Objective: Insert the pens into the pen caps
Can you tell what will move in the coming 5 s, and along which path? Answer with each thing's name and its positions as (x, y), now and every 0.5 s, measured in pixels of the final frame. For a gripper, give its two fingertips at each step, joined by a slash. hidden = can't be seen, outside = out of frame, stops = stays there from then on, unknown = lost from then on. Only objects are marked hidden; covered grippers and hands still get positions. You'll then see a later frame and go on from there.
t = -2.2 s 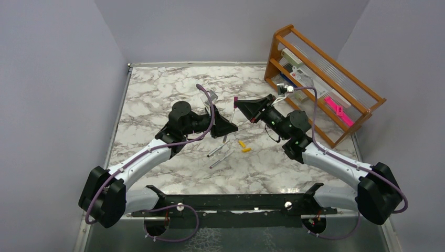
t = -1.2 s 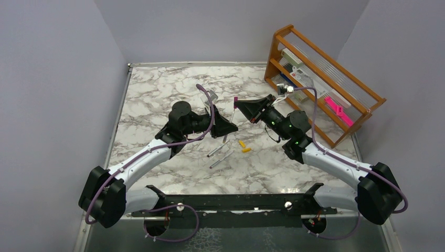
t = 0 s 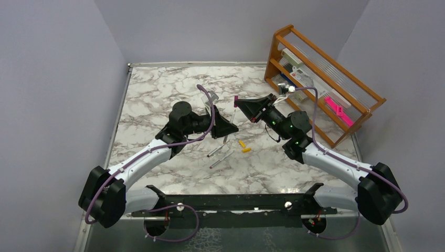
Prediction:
magenta pen cap: (236, 102) (236, 102) (236, 103) (236, 103) (235, 104) (234, 106) (235, 107) (235, 107) (235, 107) (238, 109) (241, 110)
robot's left gripper: (238, 128)/(238, 129) (238, 128)/(238, 129) (238, 128)/(238, 128) (238, 127)/(238, 128) (238, 127)/(238, 128) (238, 124)/(238, 125) (240, 120)/(240, 120) (239, 115)/(240, 116) (241, 116)/(242, 117) (243, 120)/(244, 121) (246, 121)/(247, 122)
robot's right gripper: (236, 100)/(237, 100) (237, 101)/(237, 100) (236, 102)/(237, 102) (236, 103)/(237, 102) (235, 104)/(236, 103) (235, 105)/(235, 105) (235, 107)/(236, 106) (237, 103)/(240, 100) (236, 104)/(242, 97) (242, 95)/(248, 90) (236, 95)/(241, 91)

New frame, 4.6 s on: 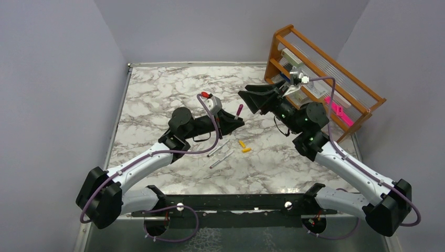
magenta pen cap: (239, 110) (242, 109) (243, 109) (245, 109) (248, 109) (251, 109) (252, 109) (247, 112) (232, 104) hidden hidden
white pen: (235, 121) (238, 121) (240, 121) (241, 121) (243, 120) (245, 120) (245, 120) (237, 126) hidden hidden hidden
robot's left gripper: (244, 121)/(244, 122) (247, 120)/(247, 121) (248, 119)/(248, 120) (249, 118)/(249, 119) (252, 118)/(252, 119) (255, 115)/(255, 116) (257, 116)/(257, 117) (248, 125)/(249, 126) (232, 114)/(233, 115) (206, 120)/(207, 120) (196, 120)/(198, 120)
robot's right gripper: (240, 91)/(246, 86) (236, 96)/(241, 93) (236, 101)/(239, 99) (238, 102)/(240, 101) (242, 103)/(244, 102) (245, 101)/(247, 100) (248, 101)/(250, 100) (247, 110)/(250, 109) (253, 113)/(259, 112) (251, 124)/(256, 124) (249, 129)/(254, 129)

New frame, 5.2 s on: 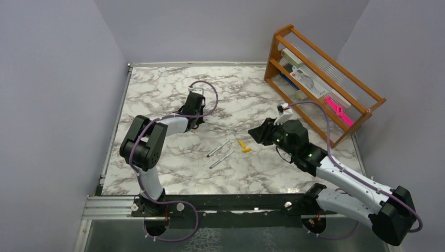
white pen: (222, 159) (222, 159) (222, 159) (222, 159) (222, 159) (222, 160) (222, 160) hidden (245, 141) (251, 138) (254, 137)
robot's left gripper: (197, 118)/(199, 118) (197, 117)/(201, 117) (197, 114)/(202, 115) (214, 108)/(220, 111) (220, 147)/(227, 155) (219, 157)/(224, 165) (224, 162)/(224, 162) (232, 156)/(232, 156) (246, 143)/(246, 143) (254, 138)/(254, 138) (256, 132)/(259, 139)
robot's right gripper: (249, 130)/(254, 130) (248, 132)/(253, 132) (247, 133)/(252, 132) (240, 140)/(247, 139) (260, 114)/(269, 115) (262, 123)/(271, 124) (263, 123)/(272, 124) (263, 128)/(269, 129) (258, 125)/(265, 124) (254, 129)/(259, 127) (257, 128)/(258, 128)

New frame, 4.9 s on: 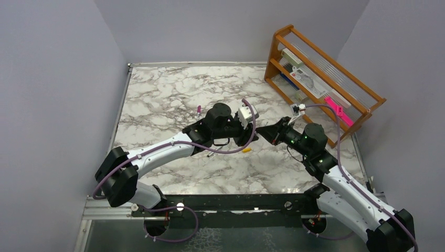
white pen: (254, 136) (254, 138) (256, 136) (257, 137) (257, 137) (259, 138) (255, 136) (234, 128) (223, 126) (218, 125) (218, 125)
robot's left gripper: (256, 133)/(259, 138) (255, 134)/(258, 140) (259, 136)/(260, 138) (260, 138)/(260, 139) (259, 137)/(261, 140) (261, 138)/(262, 141) (262, 140)/(263, 141) (236, 128)/(237, 129) (225, 126)/(226, 127) stops
robot's right gripper: (257, 128)/(258, 128) (256, 128)/(257, 127) (257, 129)/(258, 129) (262, 122)/(265, 122) (262, 123)/(263, 123) (262, 124)/(263, 124) (261, 125)/(266, 125) (261, 129)/(268, 128) (245, 135)/(254, 133) (236, 142)/(244, 139) (241, 145)/(245, 144)

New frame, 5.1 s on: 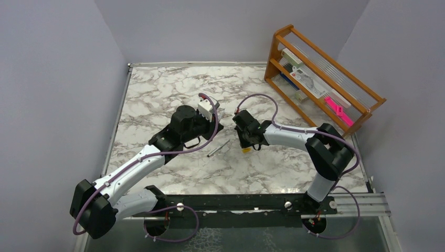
robot's right gripper: (242, 144)/(244, 144) (236, 144)/(238, 144) (233, 147)/(239, 145) (240, 149)/(241, 149) (244, 148)/(245, 148) (249, 150)/(250, 149) (251, 154)/(252, 154) (246, 153)/(247, 153) (244, 149)/(245, 148) (245, 142)/(246, 141) (245, 142)/(253, 140)

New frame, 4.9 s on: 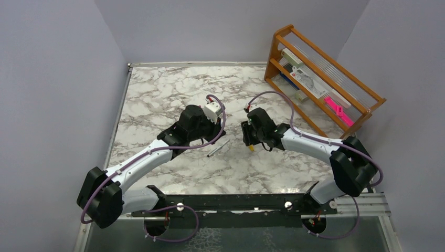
white pen: (222, 132) (222, 132) (222, 132) (225, 133) (229, 135) (235, 137) (240, 138) stops
yellow pen cap: (251, 148) (251, 147) (251, 147) (249, 140) (247, 126) (246, 113) stops
robot's left gripper: (224, 132)/(225, 133) (224, 132)/(225, 133) (225, 131)/(226, 132) (225, 131)/(226, 132) (236, 136)/(236, 137) (243, 136)/(243, 137) (249, 139)/(249, 140) stops
robot's right gripper: (244, 140)/(252, 137) (247, 145)/(253, 143) (248, 146)/(252, 144) (251, 144)/(253, 144) (247, 119)/(249, 119) (247, 110)/(248, 110) stops

